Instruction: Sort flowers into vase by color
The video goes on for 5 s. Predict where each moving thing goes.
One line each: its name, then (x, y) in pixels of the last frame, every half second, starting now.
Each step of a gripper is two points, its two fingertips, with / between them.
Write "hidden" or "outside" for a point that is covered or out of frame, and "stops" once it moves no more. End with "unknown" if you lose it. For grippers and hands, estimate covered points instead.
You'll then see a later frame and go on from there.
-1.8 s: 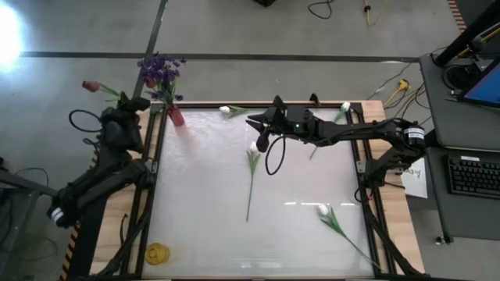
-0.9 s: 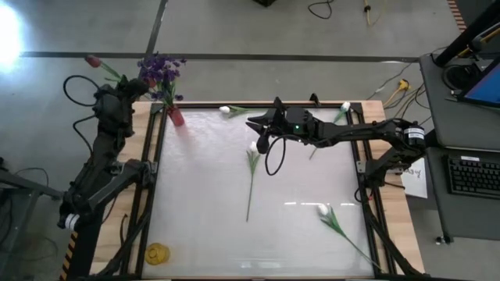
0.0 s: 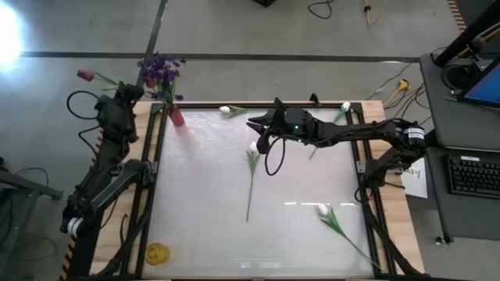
red tulip: (116, 86) (123, 89) (127, 88) (132, 86) (146, 85) (162, 84) (164, 86) (164, 86) (162, 85) (147, 81) (140, 79)
robot's left gripper: (121, 83)/(121, 83) (127, 86)/(127, 86) (133, 84)/(133, 84) (138, 81)/(138, 81) (155, 83)/(155, 83) (166, 80)/(166, 80) (170, 78)/(170, 78) (170, 78)/(170, 78) (161, 78)/(161, 78) (143, 76)/(143, 76) (142, 74)/(142, 74)

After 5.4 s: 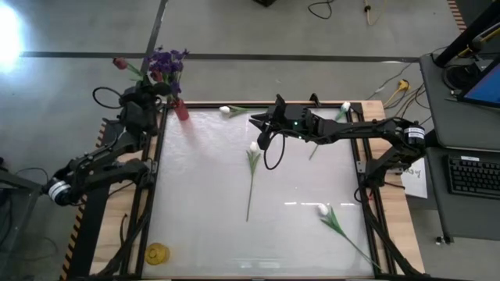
red tulip: (142, 80) (147, 82) (149, 82) (149, 83) (147, 80) (156, 80) (158, 71) (160, 65) (164, 69) (165, 73) (165, 76)
robot's left gripper: (144, 75)/(144, 75) (153, 78)/(153, 78) (154, 79)/(154, 79) (152, 81)/(152, 81) (151, 76)/(151, 76) (164, 76)/(164, 76) (162, 63)/(162, 63) (164, 56)/(164, 56) (164, 60)/(164, 60) (166, 67)/(166, 67) (168, 72)/(168, 72)

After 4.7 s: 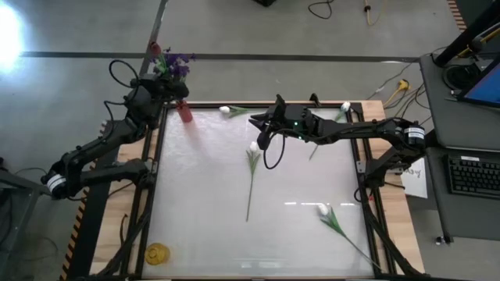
red tulip: (165, 73) (166, 77) (166, 80) (170, 81) (174, 81) (174, 83) (172, 84) stops
robot's left gripper: (167, 68)/(167, 68) (168, 72)/(168, 72) (168, 75)/(168, 75) (171, 79)/(171, 79) (177, 79)/(177, 79) (174, 82)/(174, 82) (169, 79)/(173, 80) (166, 74)/(176, 75) (163, 69)/(174, 70) (163, 65)/(174, 66) (167, 70)/(171, 71)

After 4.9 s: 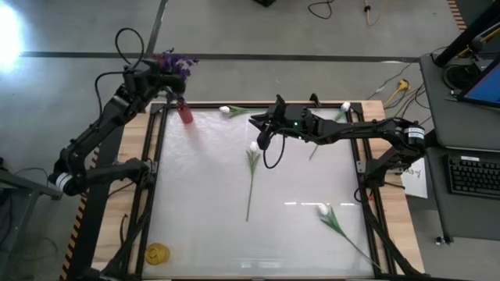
robot's left gripper: (167, 67)/(172, 68) (168, 71)/(171, 73) (172, 76)/(172, 76) (173, 80)/(173, 80) (172, 79)/(172, 79) (173, 83)/(175, 84) (169, 81)/(177, 84) (167, 79)/(179, 83) (169, 77)/(176, 79) (169, 78)/(174, 79) (167, 81)/(173, 82)

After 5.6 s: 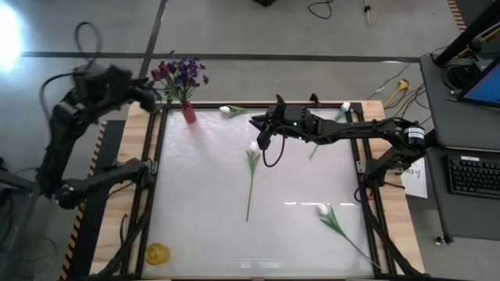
white tulip: (252, 178) (252, 178) (252, 178) (252, 178) (252, 178) (251, 177) (246, 172) (234, 169) (217, 181) (193, 212) (168, 242)
robot's left gripper: (150, 80)/(155, 82) (162, 118)/(162, 123) (188, 137)/(186, 141) (214, 160)/(216, 165) (232, 166)/(238, 171) (249, 161)/(257, 166) (247, 158)/(254, 162) (248, 158)/(248, 158) (228, 171)/(228, 171) (186, 193)/(186, 193) (163, 244)/(163, 244)
robot's right gripper: (250, 120)/(251, 118) (245, 131)/(246, 129) (242, 142)/(243, 140) (249, 140)/(250, 138) (262, 163)/(263, 161) (280, 184)/(281, 181) (283, 193)/(285, 191) (281, 195)/(282, 193) (277, 194)/(278, 192) (264, 175)/(265, 173) (260, 163)/(262, 161)

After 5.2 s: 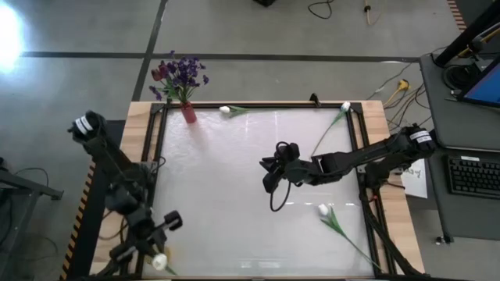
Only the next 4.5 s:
white tulip: (345, 235) (345, 235) (345, 235) (345, 235) (345, 235) (345, 235) (345, 235) (343, 234) (338, 233) (334, 231)
robot's left gripper: (161, 262)/(161, 262) (163, 276)/(163, 276) (158, 259)/(158, 259) (160, 248)/(155, 253) (153, 244)/(145, 251) (164, 215)/(161, 222) (187, 193)/(186, 197) (213, 185)/(214, 189) (222, 191)/(223, 195) (226, 186)/(226, 190)
robot's right gripper: (260, 162)/(262, 160) (260, 162)/(262, 160) (259, 164)/(261, 162) (258, 169)/(261, 165) (257, 171)/(262, 163) (270, 196)/(275, 188) (304, 207)/(309, 199) (332, 220)/(336, 214) (327, 226)/(332, 220) (319, 221)/(319, 221)

